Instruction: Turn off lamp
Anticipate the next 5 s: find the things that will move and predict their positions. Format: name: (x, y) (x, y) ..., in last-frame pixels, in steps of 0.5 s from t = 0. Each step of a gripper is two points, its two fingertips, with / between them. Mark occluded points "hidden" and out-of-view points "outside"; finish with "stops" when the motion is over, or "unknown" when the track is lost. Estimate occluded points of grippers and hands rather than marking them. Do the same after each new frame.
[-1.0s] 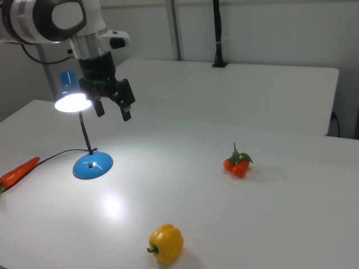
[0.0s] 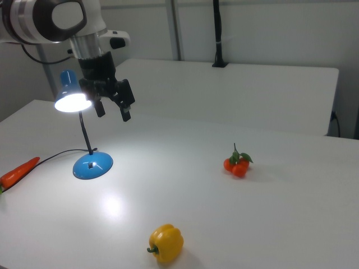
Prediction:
gripper: (126, 120)/(104, 117) (118, 123)/(115, 123) (116, 124)/(116, 124) (109, 134)/(108, 134) (101, 147)/(100, 147) (100, 155)/(99, 155) (96, 167)/(96, 167) (96, 170)/(96, 170) (92, 166)/(91, 166) (88, 166)/(88, 166) (92, 166)/(91, 166)

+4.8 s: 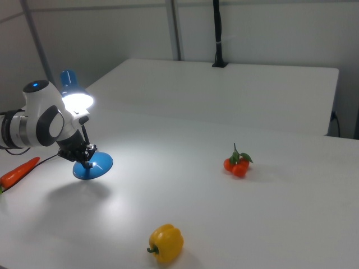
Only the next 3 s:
gripper: (89, 166)/(89, 166) (92, 167)/(92, 167) (92, 168)/(92, 168) (92, 179)/(92, 179) (94, 169)/(94, 169) (104, 147)/(104, 147) (117, 128)/(114, 128)

